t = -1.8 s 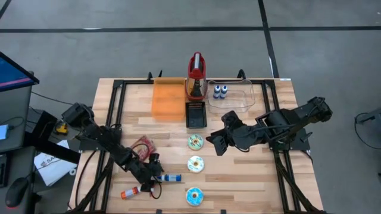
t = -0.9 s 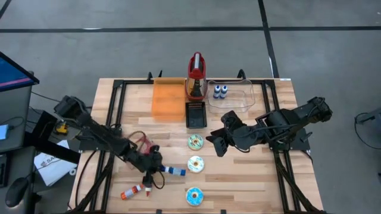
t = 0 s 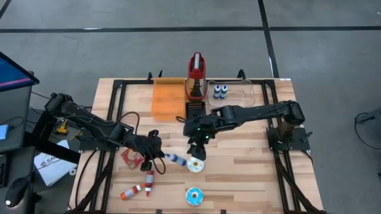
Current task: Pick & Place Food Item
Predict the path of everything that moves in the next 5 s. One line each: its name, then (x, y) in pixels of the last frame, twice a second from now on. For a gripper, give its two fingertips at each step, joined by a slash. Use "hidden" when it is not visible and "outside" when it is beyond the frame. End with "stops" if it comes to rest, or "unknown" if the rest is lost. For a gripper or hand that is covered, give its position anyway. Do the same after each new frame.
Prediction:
blue icing bottle: (176, 159) (197, 183) (198, 184) (198, 184) (198, 184) (198, 184) (198, 184) (197, 183) (195, 183) (195, 178) (207, 155)
robot's left gripper: (165, 156)/(164, 157) (165, 155)/(165, 155) (163, 157)/(162, 160) (163, 158)/(161, 166) (159, 143)/(158, 153) stops
robot's right gripper: (188, 153)/(189, 144) (185, 154)/(187, 145) (204, 163)/(206, 153) (205, 173)/(207, 164) (204, 181)/(206, 173) (204, 187)/(206, 179) (203, 186)/(204, 177) (202, 185)/(203, 178) (201, 185)/(201, 180) (197, 184)/(198, 180) (220, 152)/(222, 148)

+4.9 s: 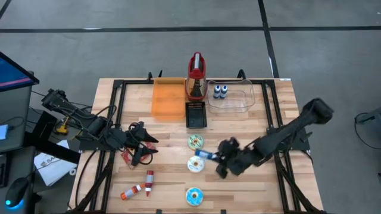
blue icing bottle: (207, 155) hidden hidden hidden (242, 90) (240, 93) (236, 97) (236, 97) (235, 97) stops
robot's left gripper: (159, 142)/(158, 151) (160, 137)/(160, 146) (160, 133)/(161, 142) (161, 131)/(163, 140) (163, 134)/(165, 142) (164, 135)/(166, 144) (164, 137)/(166, 146) (164, 137)/(166, 146) (164, 139)/(165, 148) stops
robot's right gripper: (212, 158)/(214, 154) (244, 126)/(246, 123) (246, 103)/(247, 100) (243, 91)/(244, 88) (245, 90)/(247, 88) (241, 92)/(244, 91) (237, 95)/(240, 95) (237, 95)/(241, 95) (236, 95)/(239, 95) (234, 94)/(239, 95) (231, 90)/(237, 91)

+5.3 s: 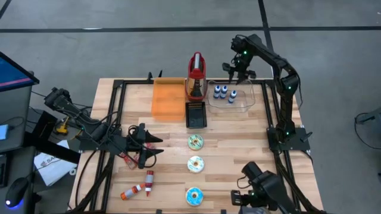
orange icing bottle: (132, 191) (132, 191) (132, 191) (132, 191) (132, 191) (132, 191) (132, 191) (132, 190) (129, 189) (135, 178) (158, 156)
robot's left gripper: (163, 141)/(164, 150) (161, 137)/(162, 147) (155, 141)/(154, 150) (142, 168)/(138, 177) (125, 181)/(121, 190) (124, 191)/(124, 200) (125, 191)/(127, 199) (126, 190)/(128, 198) (123, 191)/(123, 196) (129, 181)/(127, 185) (155, 161)/(153, 165)
robot's right gripper: (230, 83)/(236, 85) (216, 49)/(220, 51) (207, 76)/(207, 72) (210, 109)/(211, 103) (214, 105)/(215, 99) (214, 104)/(216, 97) (214, 105)/(216, 99) (214, 104)/(216, 98) (214, 105)/(216, 97) (213, 112)/(212, 103) (198, 128)/(194, 119)

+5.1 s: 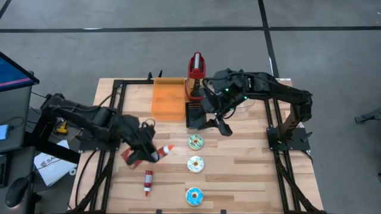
orange icing bottle: (162, 153) (180, 139) (185, 139) (186, 138) (186, 138) (186, 138) (186, 137) (187, 139) (198, 127) (225, 100) (240, 95)
robot's left gripper: (158, 157)/(156, 162) (177, 145)/(175, 150) (183, 145)/(181, 150) (183, 144)/(181, 149) (183, 144)/(182, 149) (184, 144)/(182, 149) (184, 144)/(182, 149) (182, 146)/(179, 153) (166, 150)/(163, 160) (158, 158)/(158, 168) (160, 156)/(161, 165)
robot's right gripper: (198, 129)/(194, 121) (201, 128)/(196, 119) (201, 137)/(193, 125) (192, 141)/(184, 129) (191, 140)/(184, 129) (190, 141)/(183, 131) (189, 141)/(184, 135) (189, 141)/(185, 135) (201, 131)/(198, 126) (226, 97)/(228, 93) (239, 93)/(243, 92)

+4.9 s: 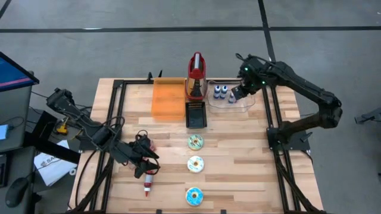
robot's left gripper: (159, 158)/(160, 167) (159, 152)/(160, 161) (159, 151)/(159, 160) (159, 151)/(159, 160) (159, 151)/(159, 160) (159, 151)/(159, 160) (155, 163)/(155, 172) (137, 170)/(134, 179) (148, 174)/(140, 182) (154, 176)/(147, 182) (154, 169)/(147, 175)

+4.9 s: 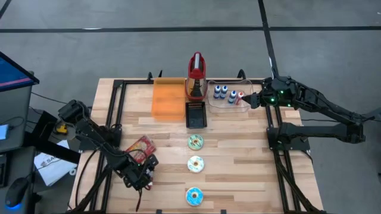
red icing bottle: (149, 178) (157, 176) (164, 174) (173, 166) (183, 154) (192, 142) (197, 130) (200, 118) (201, 116) stops
robot's left gripper: (154, 170)/(147, 176) (161, 164)/(154, 170) (166, 165)/(159, 171) (169, 168)/(162, 173) (167, 166)/(163, 170) (184, 147)/(183, 153) (195, 119)/(196, 126) (196, 115)/(197, 122) stops
robot's right gripper: (242, 98)/(246, 97) (242, 98)/(246, 97) (242, 98)/(246, 97) (242, 98)/(246, 97) (241, 99)/(245, 98) (226, 108)/(229, 104) (211, 111)/(212, 105) (211, 120)/(211, 113) (202, 115)/(202, 108) stops

